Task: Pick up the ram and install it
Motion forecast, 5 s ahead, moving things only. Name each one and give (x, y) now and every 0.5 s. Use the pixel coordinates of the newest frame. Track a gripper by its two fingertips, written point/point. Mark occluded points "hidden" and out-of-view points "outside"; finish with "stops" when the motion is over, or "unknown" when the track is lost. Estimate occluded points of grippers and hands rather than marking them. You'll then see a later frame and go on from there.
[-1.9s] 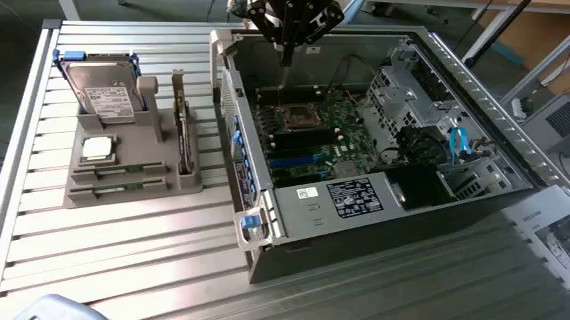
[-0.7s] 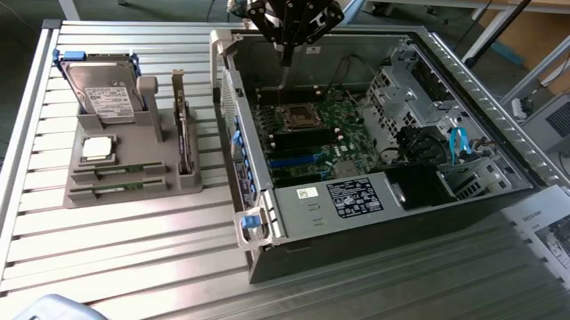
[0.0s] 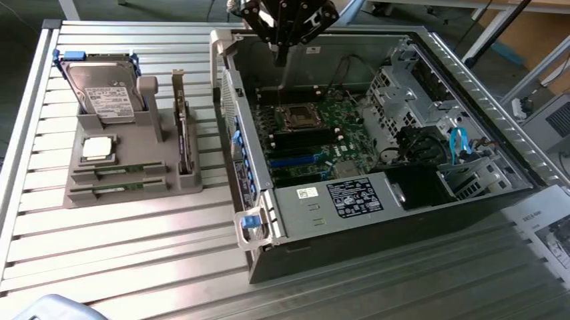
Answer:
gripper: (280, 63)/(280, 63) (273, 64)/(273, 64) (264, 64)/(264, 64) (256, 64)/(256, 64) (249, 64)/(249, 64) (238, 65)/(238, 65) (228, 65)/(227, 65) (218, 65)/(218, 65) (208, 66)/(208, 66) (197, 66)/(196, 66) (185, 67)/(185, 67)

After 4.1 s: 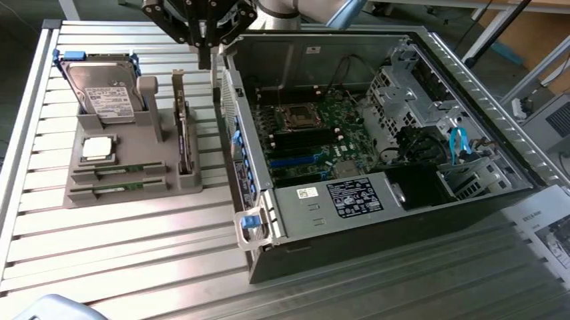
gripper: (206, 66)/(206, 66) (194, 66)/(194, 66) (182, 67)/(182, 67) (169, 68)/(169, 68) (156, 68)/(156, 68) (143, 69)/(143, 69) (130, 69)/(130, 69) (119, 70)/(118, 70) (107, 71)/(106, 71) (98, 71)/(98, 71) (98, 71)/(98, 71)

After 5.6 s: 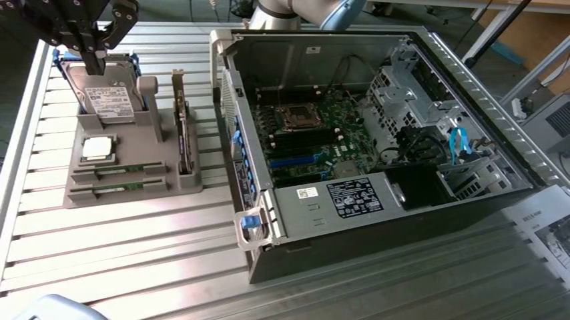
gripper: (98, 71)/(98, 71) (98, 72)/(97, 72) (98, 74)/(97, 74) (97, 76)/(97, 76) (97, 79)/(97, 79) (97, 82)/(97, 82) (97, 84)/(96, 84) (96, 87)/(96, 87) stops

